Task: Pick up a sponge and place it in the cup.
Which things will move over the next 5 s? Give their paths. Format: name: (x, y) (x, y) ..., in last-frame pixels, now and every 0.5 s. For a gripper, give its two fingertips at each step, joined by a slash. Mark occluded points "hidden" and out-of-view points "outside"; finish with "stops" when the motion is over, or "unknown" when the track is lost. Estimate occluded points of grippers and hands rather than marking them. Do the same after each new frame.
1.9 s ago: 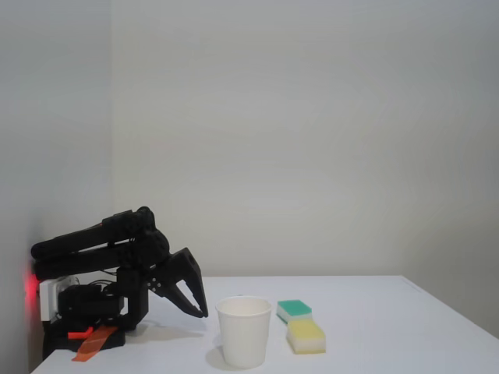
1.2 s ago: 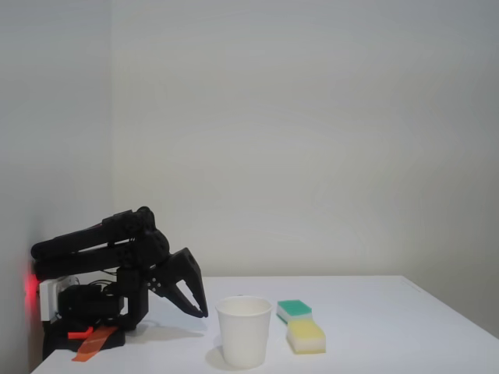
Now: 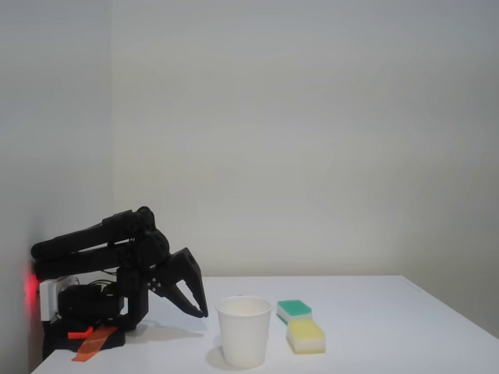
black robot gripper: (202, 317)/(207, 316) (202, 317)/(207, 316) (202, 317)/(207, 316) (201, 318)/(207, 318) (196, 313)/(201, 313) (210, 277)/(215, 277) (256, 255)/(261, 256) (292, 270)/(296, 271) (292, 288)/(308, 286) (278, 301)/(315, 295) (281, 306)/(315, 301)

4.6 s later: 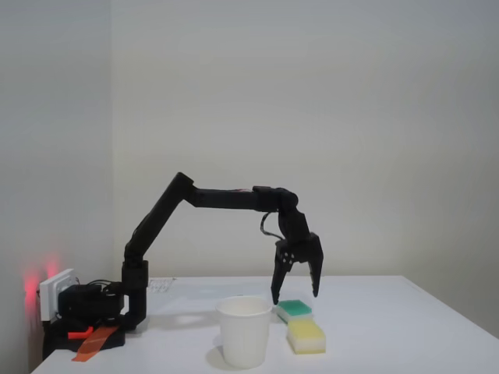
green and white sponge: (295, 312) (299, 313) (304, 313) (304, 309) (289, 226) (243, 252) (240, 275) (237, 298) (234, 317) stops
white paper cup: (244, 331) (244, 331) (244, 331) (244, 331) (244, 331) (244, 331) (239, 330) (234, 329) (230, 329) stops
black robot gripper: (275, 304)/(316, 297) (283, 306)/(315, 302) (291, 309)/(313, 306) (294, 304)/(311, 304) (278, 223)/(295, 217) (232, 248)/(253, 246) (231, 250)/(252, 245) (230, 252)/(251, 243) (225, 261)/(245, 250) (211, 295)/(223, 290) (199, 322)/(205, 322)

